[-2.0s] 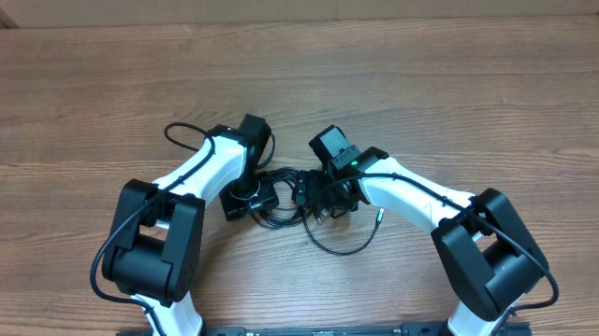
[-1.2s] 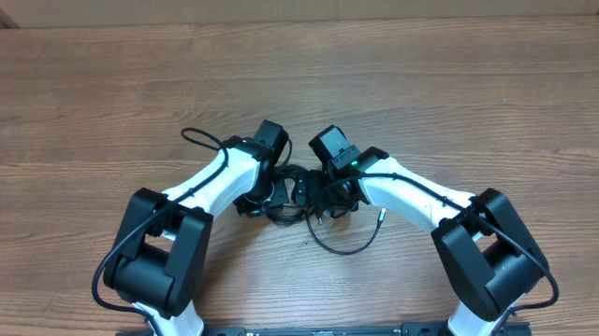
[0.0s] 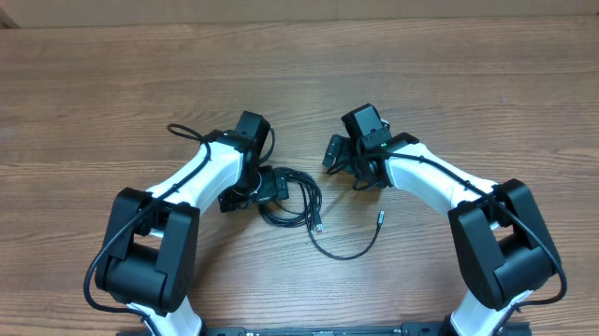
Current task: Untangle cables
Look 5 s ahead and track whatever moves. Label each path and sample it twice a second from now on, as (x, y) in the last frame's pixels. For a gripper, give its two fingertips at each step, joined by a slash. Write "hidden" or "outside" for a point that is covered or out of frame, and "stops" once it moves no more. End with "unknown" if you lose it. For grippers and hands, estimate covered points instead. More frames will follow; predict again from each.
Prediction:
tangled black cable bundle: (301, 207) (301, 207) (301, 207) (302, 207) (303, 205) (305, 203) (305, 199) (308, 189) (310, 184) stops
robot's left gripper: (239, 207)/(280, 197) (239, 207)/(280, 197) (239, 207)/(280, 197) (239, 207)/(280, 197) (246, 198)/(278, 191) (264, 184)/(271, 184) (270, 175)/(270, 175) (283, 153)/(283, 153) stops
robot's right gripper: (330, 157)/(367, 170) (330, 156)/(367, 170) (330, 156)/(367, 170) (330, 156)/(367, 170) (323, 168)/(360, 182) (324, 167)/(361, 181) (330, 180)/(364, 190) (351, 164)/(387, 181) (343, 165)/(352, 168) (321, 168)/(329, 170) (302, 161)/(316, 160)

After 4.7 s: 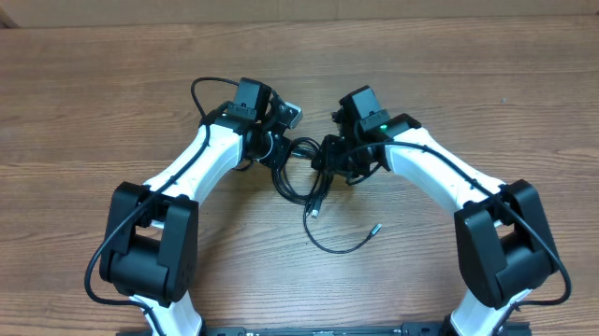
robot's left gripper: (286, 154)/(286, 154) (285, 154)/(285, 154) (276, 153)/(277, 153) (273, 154)/(273, 154) (279, 153)/(279, 153) stops
robot's right gripper: (313, 165)/(325, 168) (299, 167)/(315, 162) (300, 161)/(320, 144) (289, 156)/(301, 140) (291, 163)/(303, 145) (293, 173)/(305, 155) (290, 171)/(303, 151) (291, 169)/(306, 149) (292, 176)/(308, 158) (290, 178)/(305, 161) (288, 181)/(301, 170)

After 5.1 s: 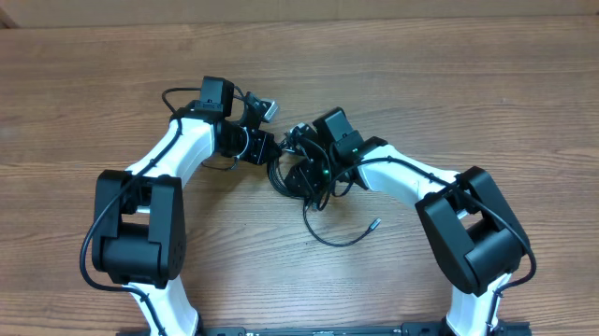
robot's right gripper: (288, 183)/(300, 173) (284, 169)/(299, 157) (286, 164)/(301, 146) (289, 173)/(304, 151) (292, 169)/(305, 145) (295, 155)/(301, 145) (296, 165)/(303, 153) (290, 160)/(300, 141) (289, 162)/(300, 143) (291, 168)/(305, 150) (292, 174)/(303, 160)

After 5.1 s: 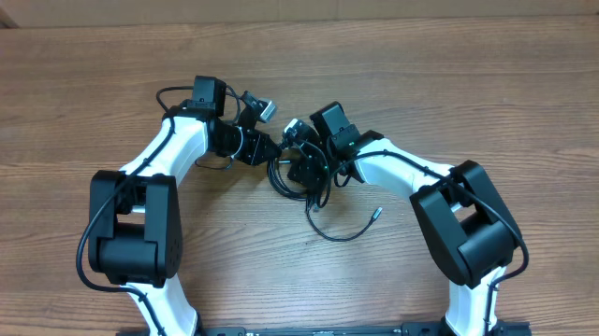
tangled black cable bundle: (307, 178) (307, 175) (308, 172) (308, 173) (308, 173) (308, 169) (309, 163) (308, 169) (303, 177) (297, 184) (291, 187)
robot's right gripper: (291, 176)/(304, 159) (286, 168)/(304, 146) (288, 169)/(306, 144) (292, 167)/(307, 144) (292, 159)/(301, 144) (289, 158)/(302, 136) (286, 160)/(301, 135) (291, 159)/(302, 145) (300, 168)/(300, 168) (294, 174)/(294, 174) (290, 175)/(290, 175)

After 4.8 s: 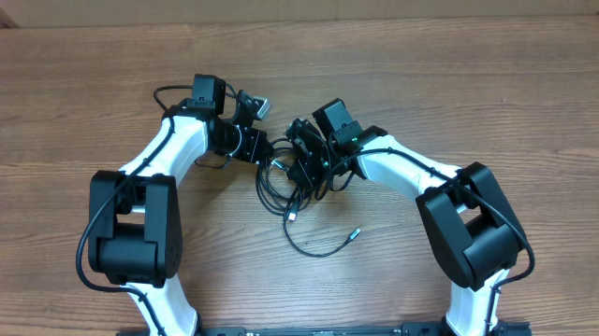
tangled black cable bundle: (293, 188) (287, 185) (284, 184) (284, 184) (283, 185) (284, 185) (294, 181) (299, 178) (302, 178) (303, 179) (306, 181)
robot's left gripper: (270, 150)/(271, 150) (264, 149)/(265, 150) (254, 147)/(274, 151) (259, 150)/(277, 154) (257, 148)/(273, 152) (267, 147)/(276, 149) (270, 148)/(270, 148) (270, 149)/(270, 149) (276, 150)/(276, 150) stops
robot's right gripper: (291, 176)/(291, 176) (289, 170)/(289, 170) (289, 169)/(289, 169) (291, 172)/(291, 172) (293, 175)/(293, 175) (295, 174)/(295, 174) (311, 174)/(311, 174) (329, 171)/(329, 171) (349, 183)/(349, 183) (345, 189)/(357, 192) (317, 165)/(336, 167)

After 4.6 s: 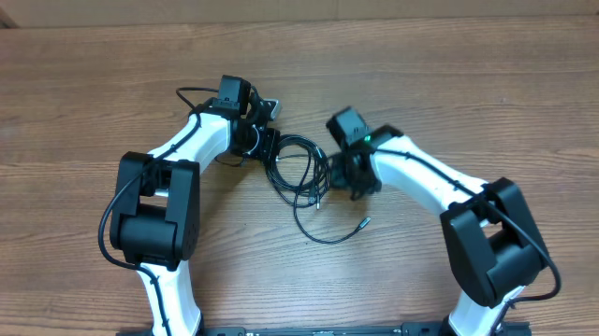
robot's right gripper: (338, 181)/(354, 184) (317, 163)/(336, 165) (336, 169)/(336, 169) (318, 174)/(337, 173) (299, 170)/(310, 164) (304, 153)/(316, 147) (295, 164)/(304, 158) (300, 155)/(310, 148) (296, 159)/(306, 152) (298, 159)/(309, 152) (292, 161)/(307, 149)

